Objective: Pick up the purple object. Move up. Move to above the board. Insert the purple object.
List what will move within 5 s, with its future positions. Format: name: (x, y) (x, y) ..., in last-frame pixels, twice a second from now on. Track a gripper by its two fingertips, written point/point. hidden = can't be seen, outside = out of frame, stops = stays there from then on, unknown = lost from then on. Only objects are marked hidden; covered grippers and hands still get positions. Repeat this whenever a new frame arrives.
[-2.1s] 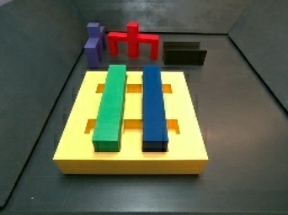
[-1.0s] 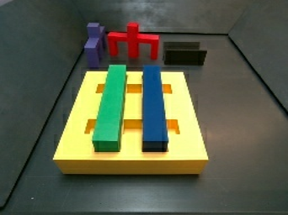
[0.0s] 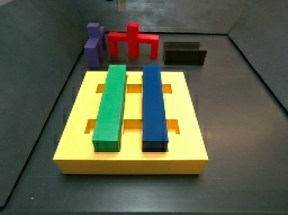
purple three-legged block: (94, 45) (94, 45) (94, 45) (94, 45) (94, 45) (94, 45) (94, 45) (95, 44) (95, 43) (95, 41) (94, 26)
robot gripper: (122, 10)/(117, 0) (109, 25)/(107, 13) (101, 30)/(102, 19) (92, 36)/(97, 24) (89, 38)/(95, 26) (89, 38)/(95, 26) (91, 36)/(95, 27) (93, 32)/(96, 26) (93, 31)/(96, 25) (93, 29)/(96, 23) (94, 26)/(97, 21)

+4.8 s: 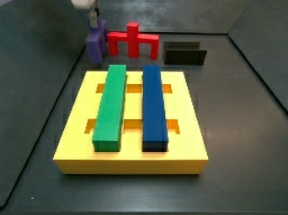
purple three-legged block: (96, 39) (90, 8) hidden (126, 1) (151, 0) (145, 0) (138, 0) (136, 21) (135, 56) (134, 85) (129, 91)
robot gripper: (94, 26)/(97, 21) outside outside outside outside outside outside outside outside (118, 70)/(148, 69) (112, 77)/(144, 75)

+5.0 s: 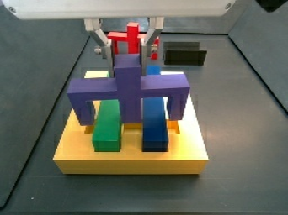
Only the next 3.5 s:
purple three-legged block: (129, 91) (126, 99) (131, 96) (132, 99) (131, 102) (130, 106) (131, 107) (134, 115)
robot gripper: (112, 77)/(144, 75) (111, 86)/(141, 85) (116, 84)/(146, 83) (118, 86)/(147, 86) (116, 90)/(145, 90) (115, 93)/(144, 94) (118, 95)/(146, 96) (122, 103)/(148, 104)

